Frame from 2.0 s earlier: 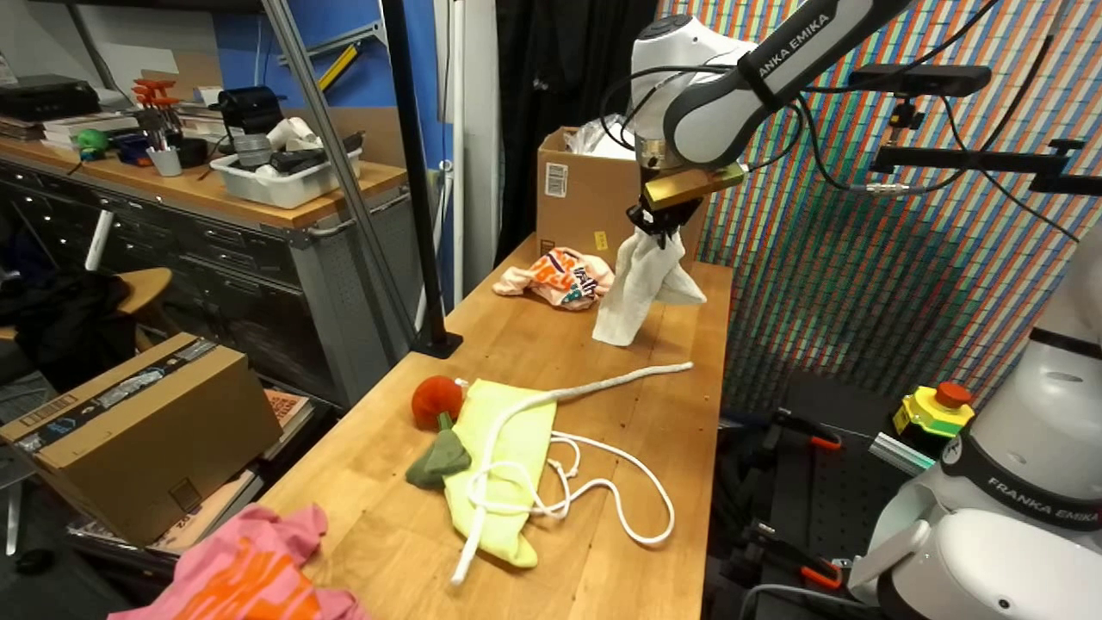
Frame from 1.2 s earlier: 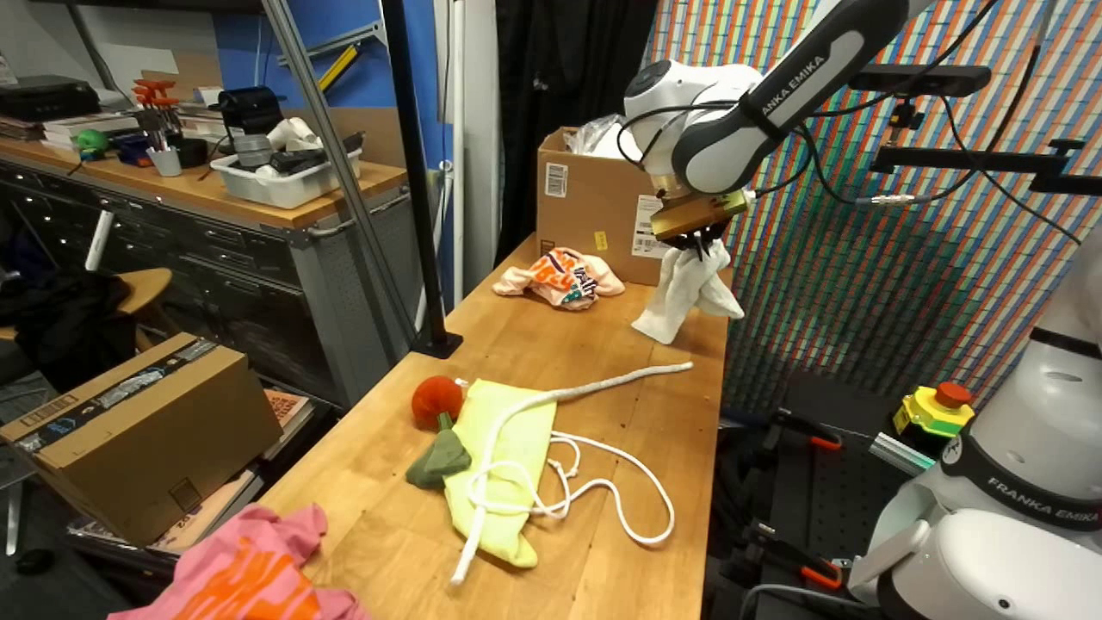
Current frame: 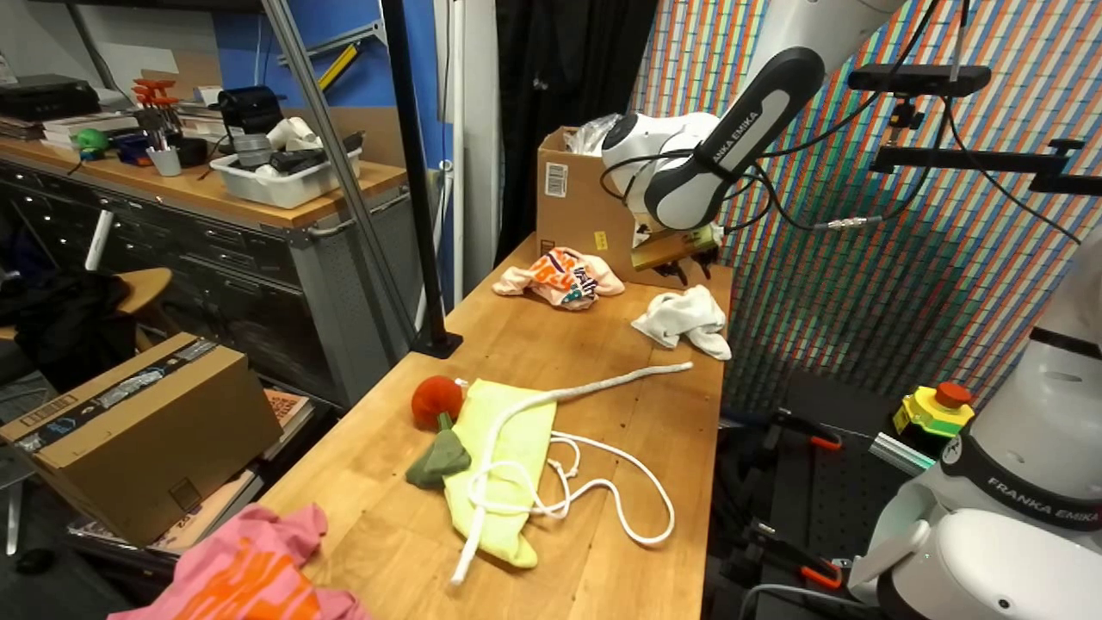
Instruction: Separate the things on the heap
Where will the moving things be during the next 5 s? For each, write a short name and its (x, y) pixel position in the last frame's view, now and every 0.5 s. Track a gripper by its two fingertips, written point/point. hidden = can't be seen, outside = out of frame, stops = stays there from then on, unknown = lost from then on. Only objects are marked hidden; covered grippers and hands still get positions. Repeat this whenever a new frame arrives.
gripper: (707, 273)/(687, 280) (698, 275)/(656, 289) (644, 292)/(600, 314) (604, 320)/(561, 345) (590, 362)/(543, 386) (582, 403)/(538, 429) (583, 427)/(546, 461) (575, 423)/(543, 460) (562, 412)/(537, 452) (553, 392)/(530, 432) (552, 384)/(529, 423)

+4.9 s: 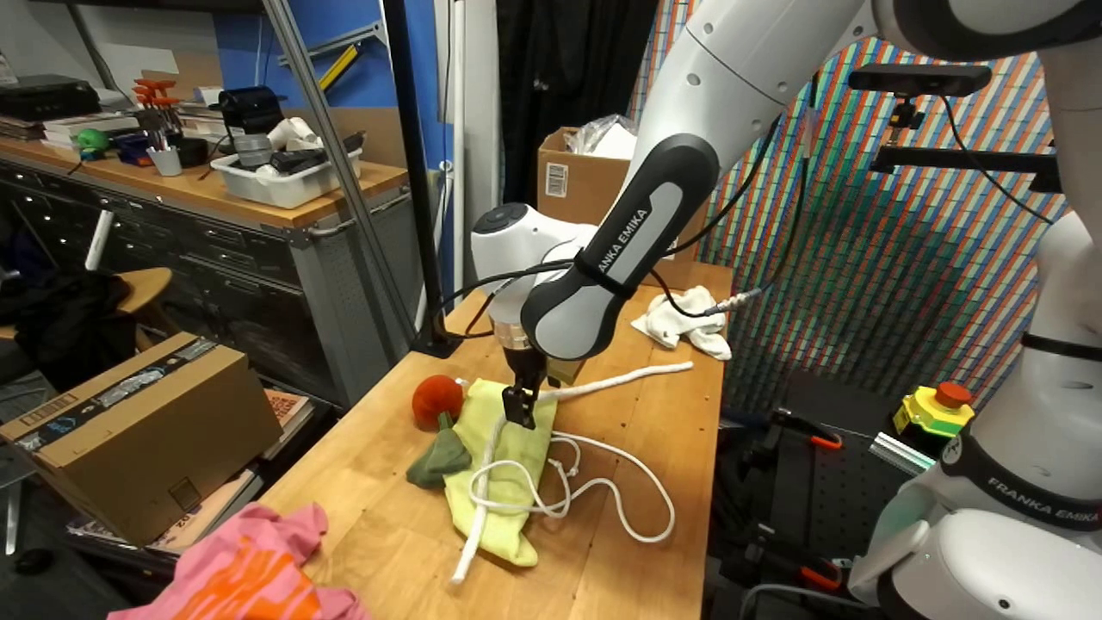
thick white rope: (523, 406) (523, 406) (523, 406) (526, 402) (534, 394) (539, 381) (523, 344) (528, 326) (549, 325) (570, 325) (590, 333)
gripper: (554, 386)/(531, 425) (548, 376)/(524, 413) (553, 375)/(529, 412) (554, 378)/(535, 407) (547, 389)/(542, 397) (544, 378)/(542, 382) (525, 337)/(522, 340) (531, 314)/(527, 317) (554, 314)/(550, 316) (573, 319)/(568, 322) (597, 328)/(592, 330)

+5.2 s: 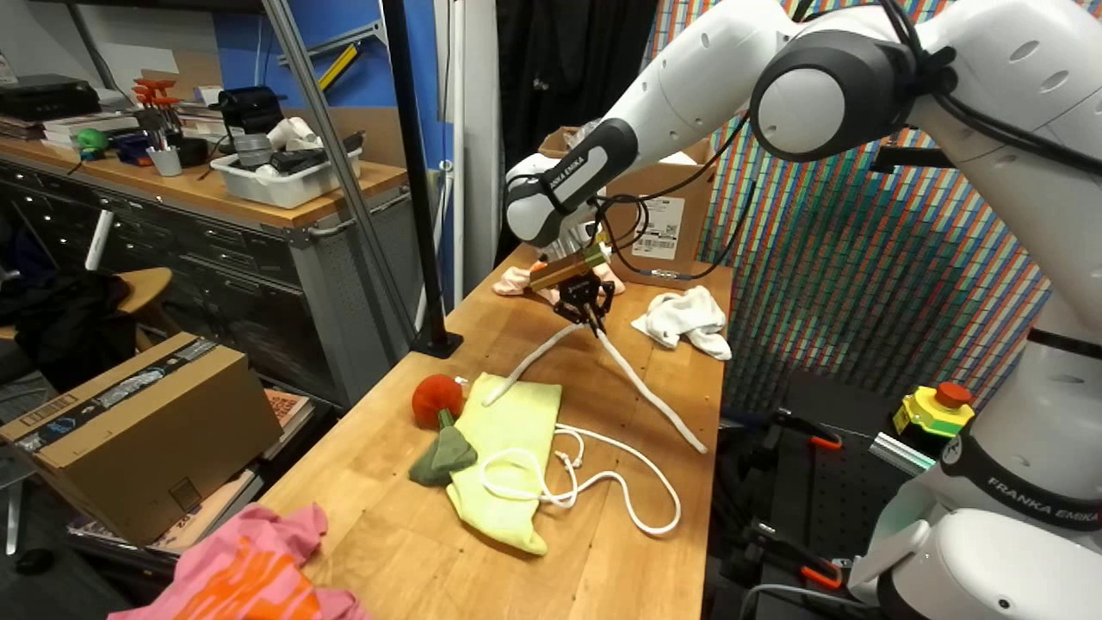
thick white rope: (598, 336) (608, 342) (615, 348) (625, 348) stops
gripper: (606, 332)/(602, 334) (619, 343)/(615, 345) (625, 347)/(620, 348) (635, 343)/(631, 344) (632, 332)/(609, 336) (608, 310)/(564, 318) (574, 330)/(525, 341) (553, 365)/(507, 382) (546, 384)/(502, 403) stops

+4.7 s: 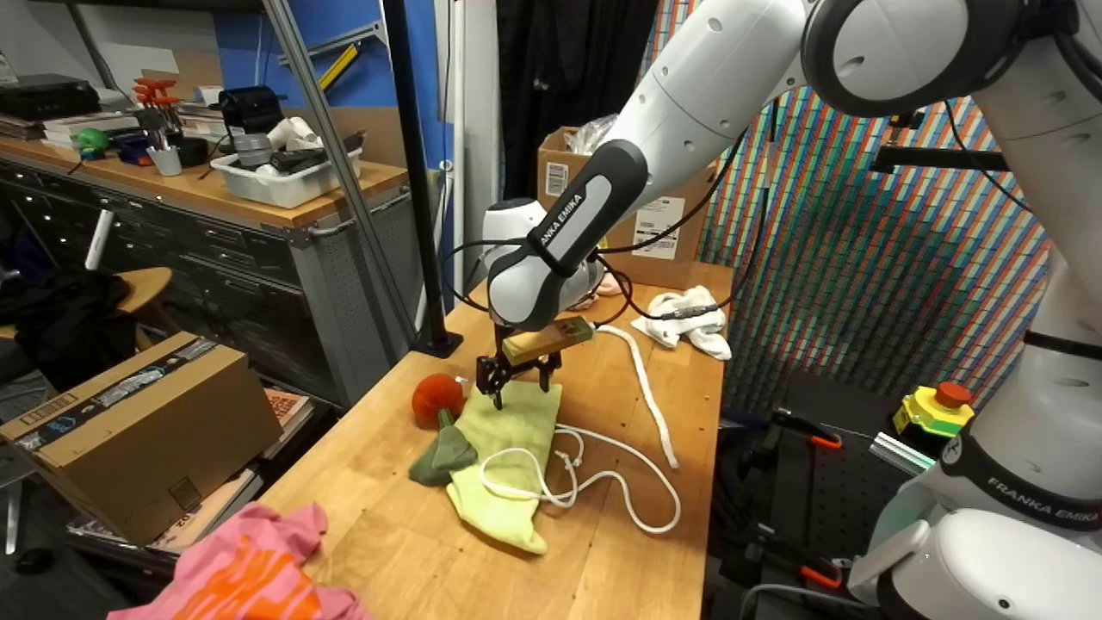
yellow cloth: (504, 458) (504, 458) (504, 458) (504, 460) (503, 462) (500, 450) (499, 413) (494, 366) (482, 326) (491, 317) (518, 325)
gripper: (544, 389)/(502, 406) (543, 386)/(501, 402) (547, 391)/(505, 404) (533, 396)/(507, 405) (520, 403)/(513, 406) (509, 379)/(502, 381) (491, 331)/(483, 333) (475, 286)/(467, 287) (466, 240)/(457, 240) (470, 243)/(460, 244) (497, 242)/(489, 243)

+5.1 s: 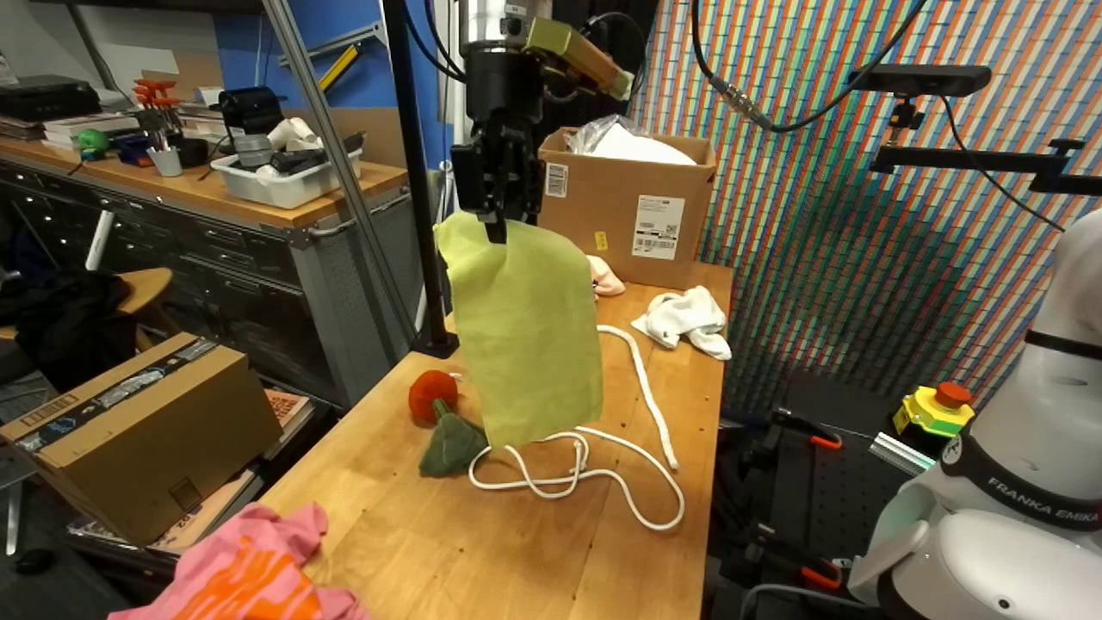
yellow cloth: (525, 327) (551, 389) (554, 468) (537, 514) (531, 546) (535, 566) (520, 578) (504, 590) (503, 593) (507, 591) (511, 589)
gripper: (508, 247)/(500, 248) (534, 306)/(529, 309) (541, 393)/(537, 399) (527, 461)/(520, 466) (512, 499)/(503, 504) (546, 543)/(538, 550) (546, 571)/(538, 580) (501, 559)/(491, 570) (519, 527)/(480, 568) (501, 457)/(458, 504) (462, 391)/(419, 429)

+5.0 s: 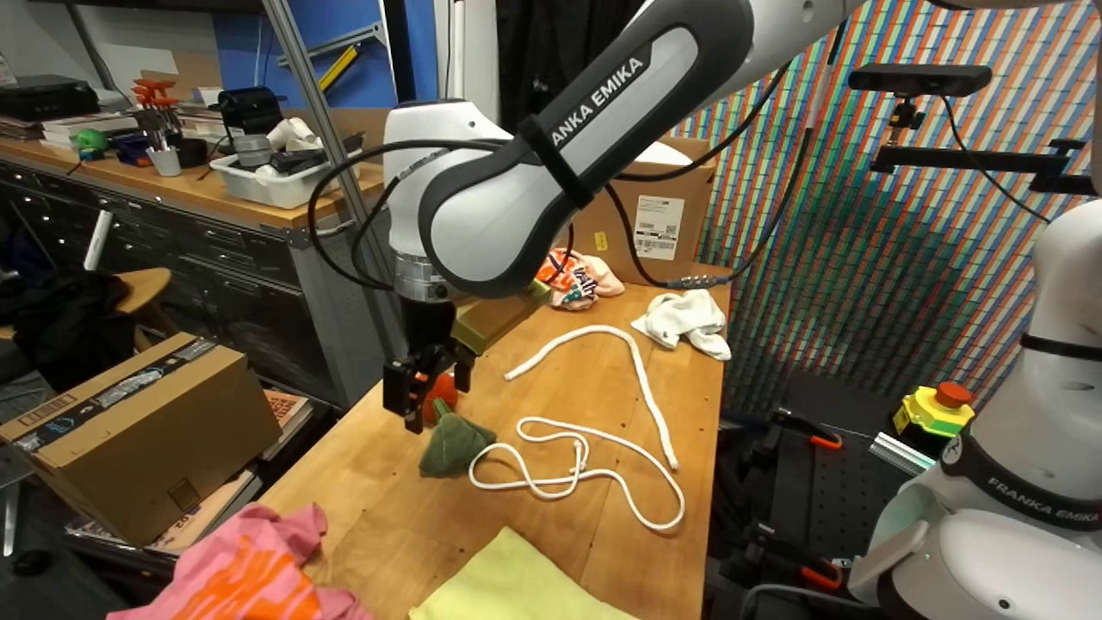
red plush radish with green leaves: (446, 424) (446, 424) (446, 424) (446, 424) (446, 424) (446, 424) (445, 423) (442, 422) (429, 422) (406, 437) (398, 446)
gripper: (462, 391)/(419, 429) (464, 386)/(421, 422) (453, 382)/(408, 413) (452, 366)/(408, 393) (452, 371)/(408, 397) (452, 382)/(420, 402) (440, 389)/(430, 394) (438, 388)/(430, 390) (434, 386)/(426, 387) (409, 401)/(400, 402) (412, 405)/(385, 407)

